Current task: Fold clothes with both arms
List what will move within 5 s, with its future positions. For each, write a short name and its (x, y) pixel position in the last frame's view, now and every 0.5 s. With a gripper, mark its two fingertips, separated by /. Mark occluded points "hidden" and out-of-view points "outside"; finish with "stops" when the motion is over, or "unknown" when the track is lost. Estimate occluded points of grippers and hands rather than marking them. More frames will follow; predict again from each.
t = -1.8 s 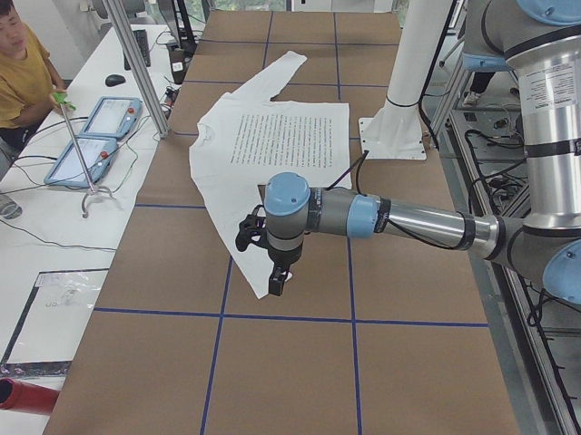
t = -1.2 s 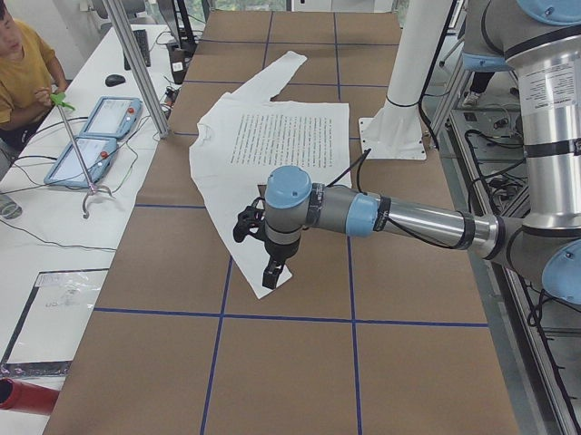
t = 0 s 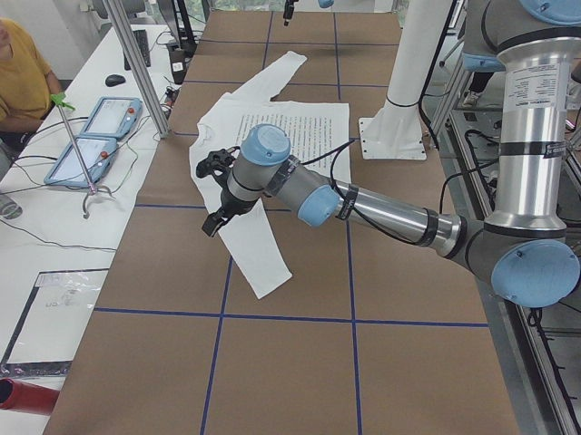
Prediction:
robot's left gripper: (211, 234)/(236, 215) (210, 232)/(236, 213) (210, 231)/(236, 213) (210, 231)/(236, 213) (210, 230)/(235, 212) (210, 231)/(235, 213) (210, 232)/(235, 214) (210, 234)/(235, 215) (210, 238)/(235, 219) (210, 244)/(235, 224) (210, 247)/(234, 227)
robot's right gripper: (285, 26)/(284, 19) (286, 50)/(286, 43) (289, 53)/(288, 47) (290, 55)/(289, 49) (290, 56)/(290, 53) (288, 53)/(288, 53) (277, 42)/(277, 41) (256, 38)/(256, 37) (241, 64)/(241, 64) (229, 117)/(229, 116) (232, 134)/(236, 124)

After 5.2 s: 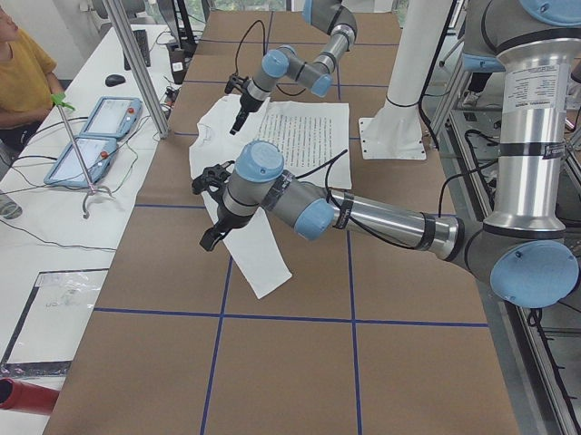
white long-sleeved printed shirt: (261, 160) (261, 160) (261, 160) (261, 160) (261, 160) (261, 159) (261, 159) (261, 158) (262, 157) (263, 151) (266, 147)
robot's left gripper: (209, 247)/(234, 227) (214, 253)/(237, 232) (247, 268)/(263, 246) (265, 284)/(280, 263) (275, 282)/(290, 264) (279, 280)/(288, 269) (281, 280)/(289, 270) (285, 274)/(285, 273) (264, 243)/(264, 243) (224, 184)/(225, 184) (222, 124)/(222, 123)
robot's right gripper: (232, 133)/(237, 120) (234, 104)/(239, 91) (245, 62)/(245, 51) (255, 46)/(253, 37) (258, 45)/(256, 35) stops

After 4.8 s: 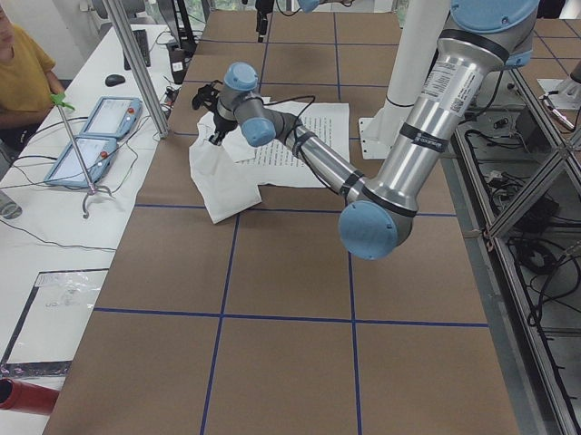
robot's left gripper: (218, 144)/(218, 143) (234, 103)/(235, 103) (264, 93)/(264, 92) (265, 105)/(270, 93) (234, 126)/(249, 113) (215, 143)/(235, 132) (216, 147)/(236, 135) stops
robot's right gripper: (260, 43)/(258, 33) (260, 43)/(258, 33) (260, 43)/(258, 33) (260, 46)/(258, 37) (255, 69)/(256, 58) (247, 104)/(249, 90) (250, 123)/(252, 107) (253, 127)/(256, 113) (254, 128)/(256, 115) (255, 129)/(257, 117) (255, 123)/(256, 122)

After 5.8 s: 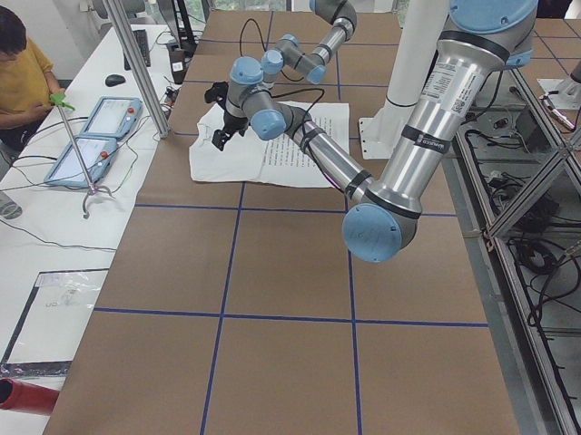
robot's left gripper: (221, 149)/(240, 137) (222, 149)/(241, 136) (235, 152)/(251, 137) (278, 155)/(287, 137) (318, 169)/(321, 151) (337, 186)/(338, 169) (344, 191)/(344, 177) (345, 191)/(345, 180) (346, 189)/(347, 182) (347, 185)/(347, 185) (347, 175)/(347, 175)
robot's right gripper: (257, 105)/(257, 105) (259, 102)/(259, 97) (268, 94)/(268, 80) (297, 86)/(297, 75) (319, 89)/(319, 79) (322, 90)/(323, 79) (323, 90)/(323, 79) (323, 90)/(324, 80) (324, 91)/(324, 80) (325, 92)/(326, 81) (331, 95)/(331, 84)

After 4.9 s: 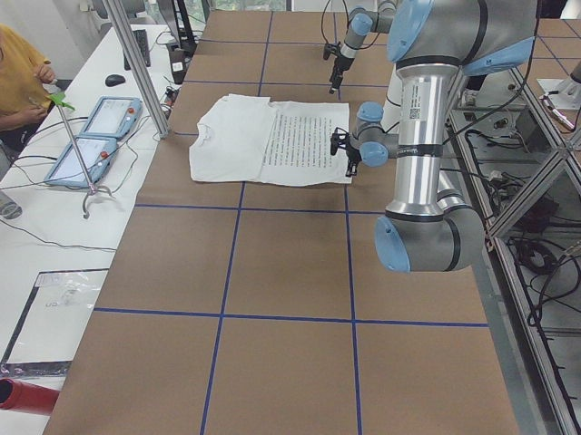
white long-sleeved printed shirt: (271, 141) (271, 141) (271, 141) (271, 141) (270, 140) (273, 138) (284, 135) (284, 136) (270, 143) (265, 143) (263, 143)
robot's left gripper: (347, 177)/(347, 177) (348, 172)/(348, 172) (348, 171)/(348, 171) (348, 170)/(348, 170) (348, 169)/(348, 169) (352, 156)/(352, 156) (370, 123)/(370, 123) (337, 117)/(337, 117) (276, 129)/(276, 129) (239, 147)/(239, 147) (224, 170)/(224, 170)
robot's right gripper: (330, 94)/(330, 83) (338, 101)/(339, 95) (343, 105)/(343, 100) (344, 107)/(344, 103) (344, 106)/(344, 105) (342, 94)/(342, 94) (349, 59)/(349, 59) (325, 53)/(325, 52) (280, 54)/(281, 54) (248, 67)/(248, 67) (237, 83)/(237, 83)

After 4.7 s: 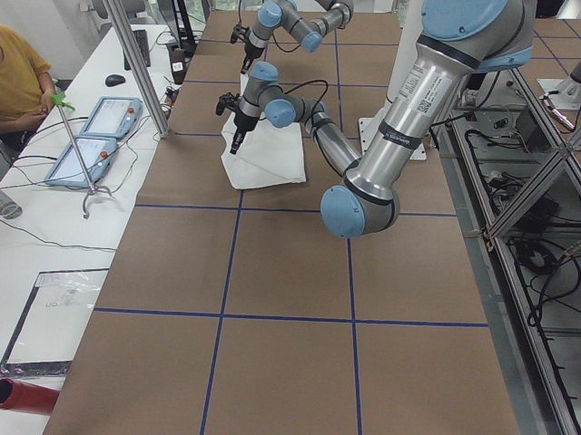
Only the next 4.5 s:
white long-sleeved printed shirt: (264, 142) (262, 143) (260, 144) (260, 144) (260, 144) (260, 144) (260, 144) (258, 145) (246, 155) (236, 163)
robot's left gripper: (232, 154)/(233, 154) (222, 178)/(222, 178) (228, 173)/(231, 167) (253, 171)/(262, 155) (279, 182)/(285, 165) (293, 185)/(298, 169) (297, 183)/(301, 172) (296, 174)/(297, 174) (251, 192)/(252, 191) (188, 198)/(189, 197)
robot's right gripper: (243, 73)/(243, 73) (237, 87)/(237, 86) (234, 93)/(236, 86) (240, 91)/(241, 78) (243, 90)/(243, 79) (243, 90)/(243, 79) (243, 90)/(243, 79) (243, 90)/(243, 79) (244, 92)/(245, 80) (248, 93)/(249, 82)

